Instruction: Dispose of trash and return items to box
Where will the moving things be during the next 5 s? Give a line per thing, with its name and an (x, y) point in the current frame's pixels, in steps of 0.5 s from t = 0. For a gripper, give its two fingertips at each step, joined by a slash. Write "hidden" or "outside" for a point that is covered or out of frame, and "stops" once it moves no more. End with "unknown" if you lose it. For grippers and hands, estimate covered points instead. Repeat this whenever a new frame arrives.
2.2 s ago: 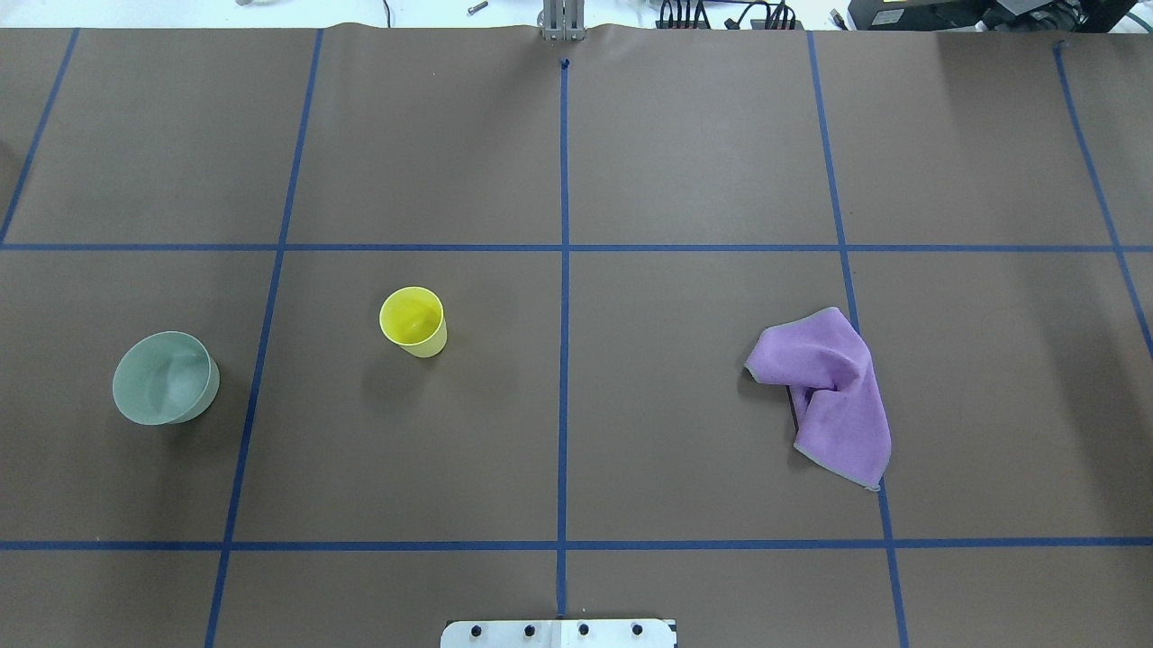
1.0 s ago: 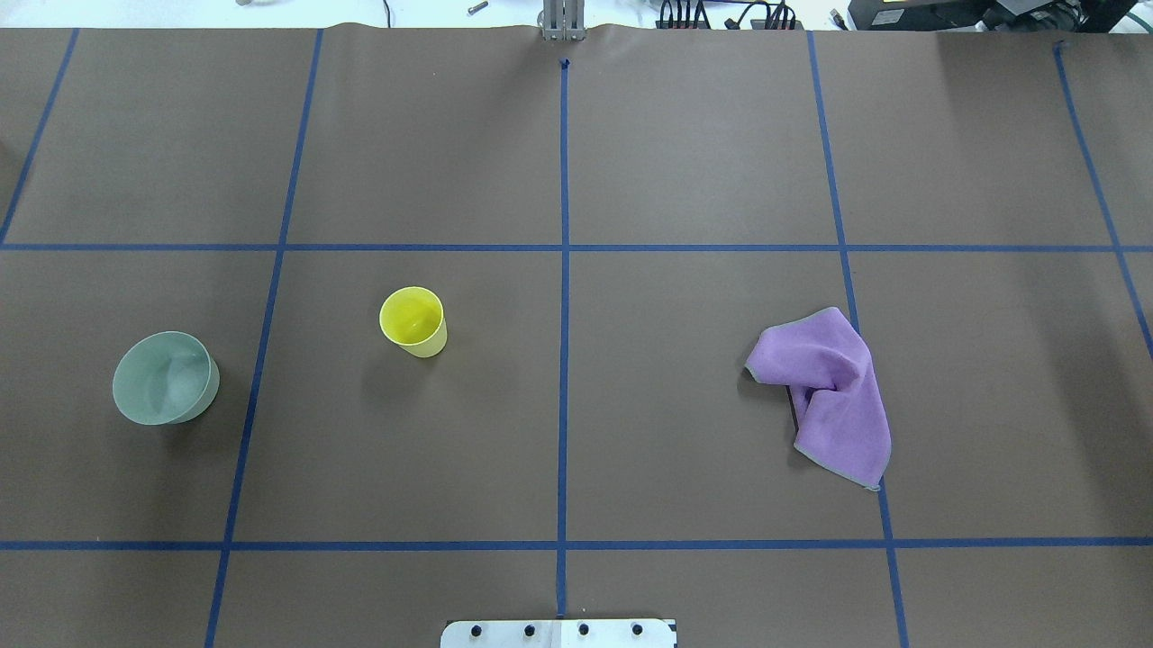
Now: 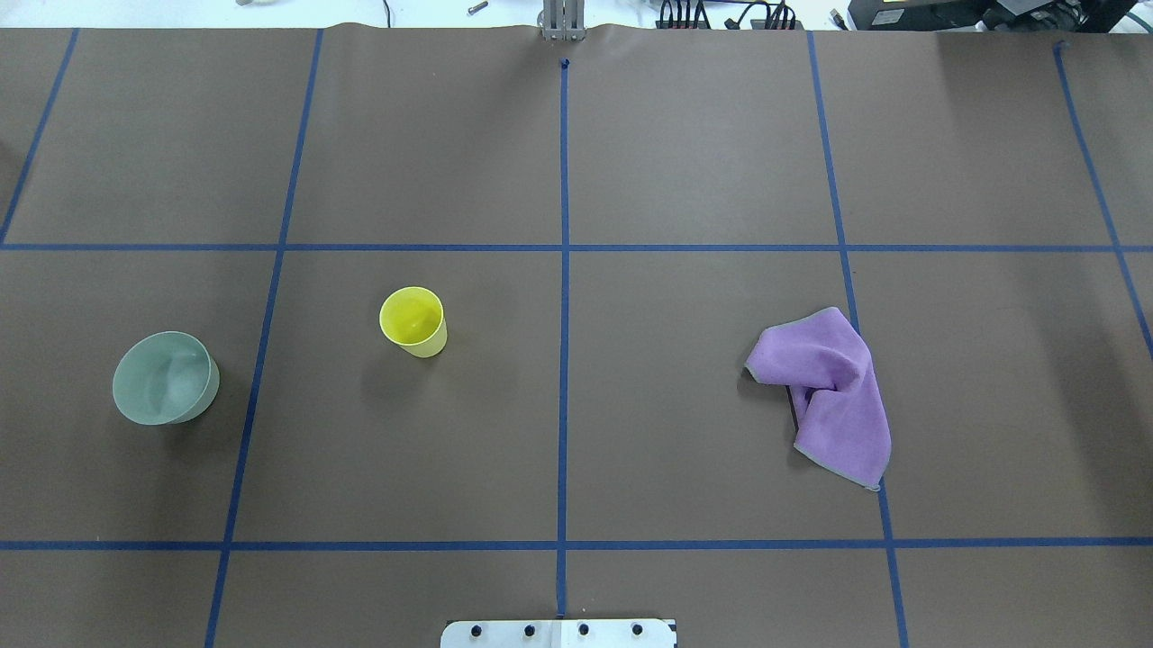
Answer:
pale green bowl: (166, 378) (166, 378) (166, 378) (166, 378) (166, 378) (166, 378) (166, 376) (119, 334) hidden hidden hidden
robot's left gripper: outside outside outside outside/(55, 304) (59, 359)/(124, 349) (96, 369)/(150, 361) (132, 376)/(143, 374) (86, 352)/(88, 352) outside outside outside

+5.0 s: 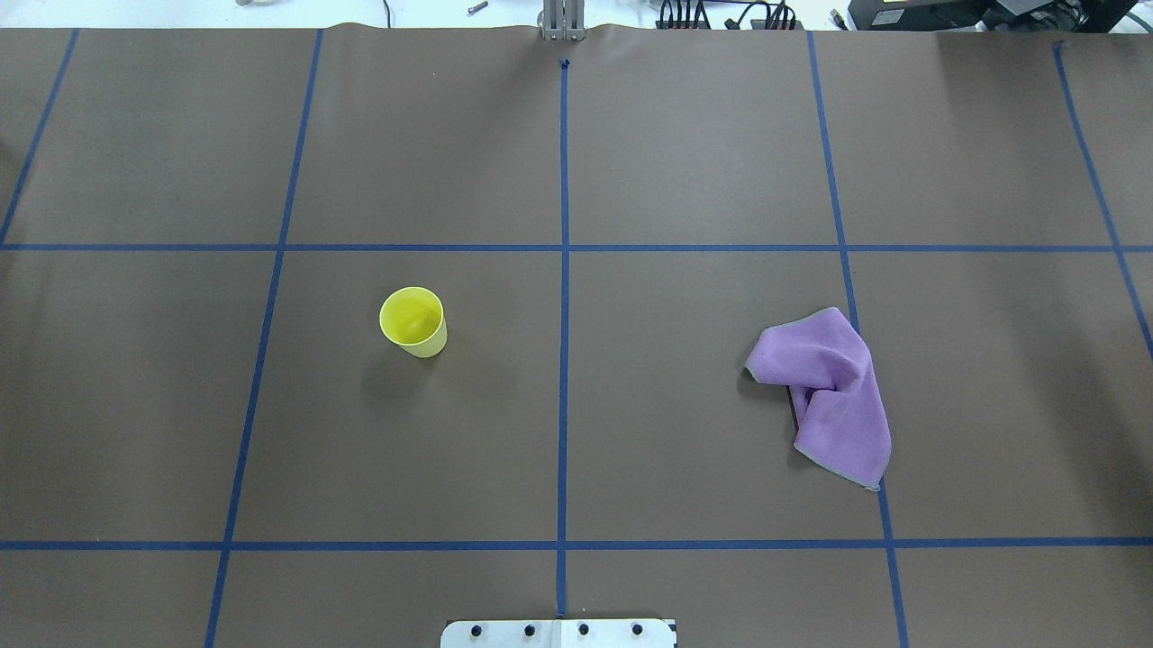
purple cloth: (827, 392) (827, 392) (827, 392) (827, 392) (827, 392) (827, 392) (827, 392) (827, 392) (828, 381) (843, 346) (888, 284)
robot's left gripper: outside outside outside outside outside (27, 157)/(94, 119) (130, 185)/(195, 148) (145, 185)/(210, 148) (210, 210)/(276, 175) (291, 269)/(357, 236) (329, 324)/(392, 298)
robot's right gripper: outside outside outside outside (1092, 283)/outside (947, 304)/(1016, 307) (844, 353)/(912, 351) (812, 368)/(875, 365) (836, 354)/(856, 353) (868, 317)/(870, 317) (924, 255)/(926, 256)

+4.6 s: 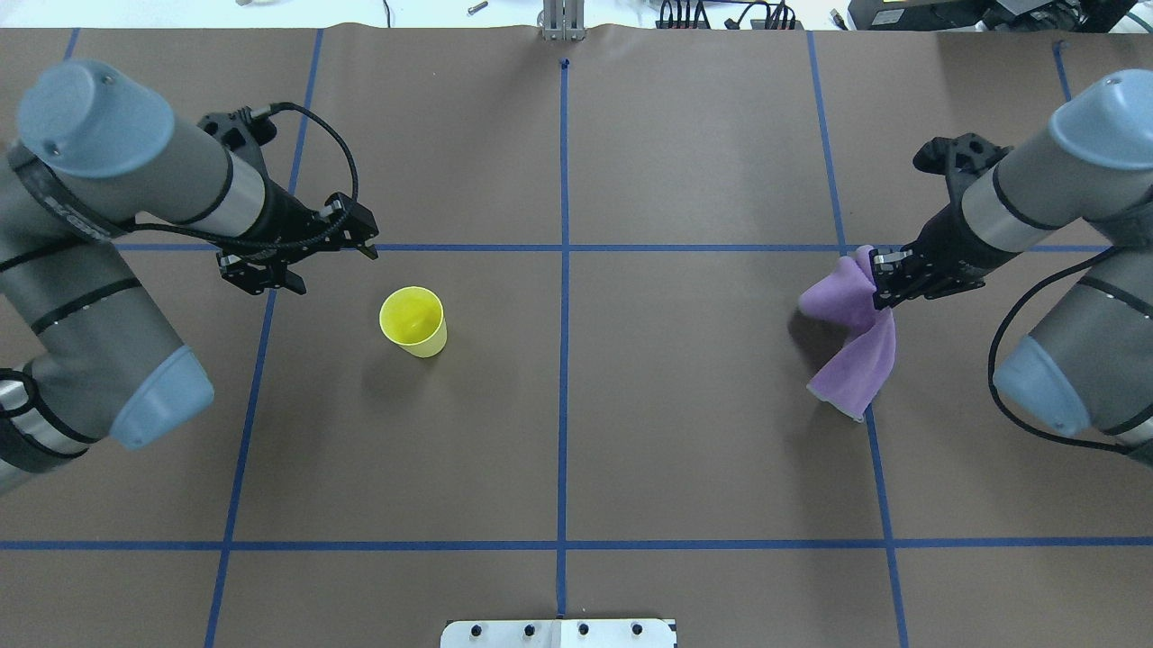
yellow cup: (414, 322) (414, 322) (414, 322) (416, 328) (395, 291) (284, 203) (128, 119) (2, 90) hidden hidden hidden
purple cloth: (852, 331) (899, 270) (951, 239) (1026, 237) (1111, 264) hidden hidden hidden hidden hidden hidden
robot's left gripper: (305, 285)/(371, 254) (335, 332)/(395, 308) (354, 352)/(407, 332) (379, 347)/(398, 339) (378, 314)/(380, 314) (273, 212)/(274, 211) (66, 114)/(68, 114) outside outside outside outside
robot's right gripper: (879, 302)/(882, 302) (937, 243)/(939, 243) (986, 213)/(988, 214) (1070, 215)/(1073, 216) outside outside outside outside outside outside outside

